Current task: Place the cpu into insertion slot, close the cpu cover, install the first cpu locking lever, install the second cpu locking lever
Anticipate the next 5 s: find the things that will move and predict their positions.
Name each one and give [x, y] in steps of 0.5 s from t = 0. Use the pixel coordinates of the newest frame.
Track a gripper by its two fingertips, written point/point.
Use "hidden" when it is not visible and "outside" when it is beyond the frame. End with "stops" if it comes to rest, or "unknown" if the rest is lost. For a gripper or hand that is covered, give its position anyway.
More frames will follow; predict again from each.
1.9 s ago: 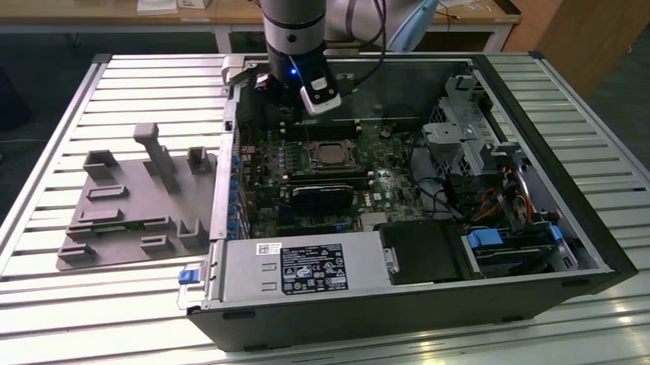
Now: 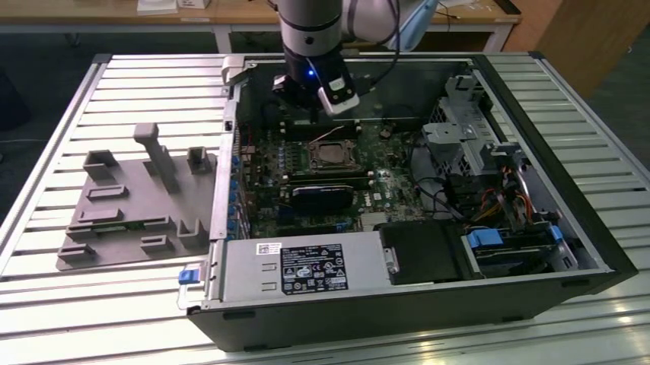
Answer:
gripper: [315, 124]/[315, 124] [320, 124]/[320, 124] [323, 125]/[323, 125] [325, 127]/[325, 127] [326, 130]/[326, 130] [328, 133]/[328, 133] [330, 134]/[330, 134] [331, 134]/[331, 134] stops

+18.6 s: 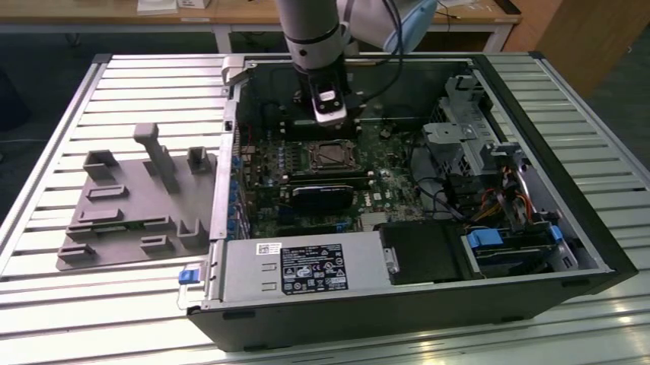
gripper: [335, 138]/[335, 138] [335, 142]/[335, 142] [335, 147]/[335, 147] [335, 153]/[335, 153] [335, 156]/[335, 156] [335, 156]/[335, 156] [335, 158]/[335, 158] [335, 158]/[334, 158] [334, 158]/[334, 158] stops

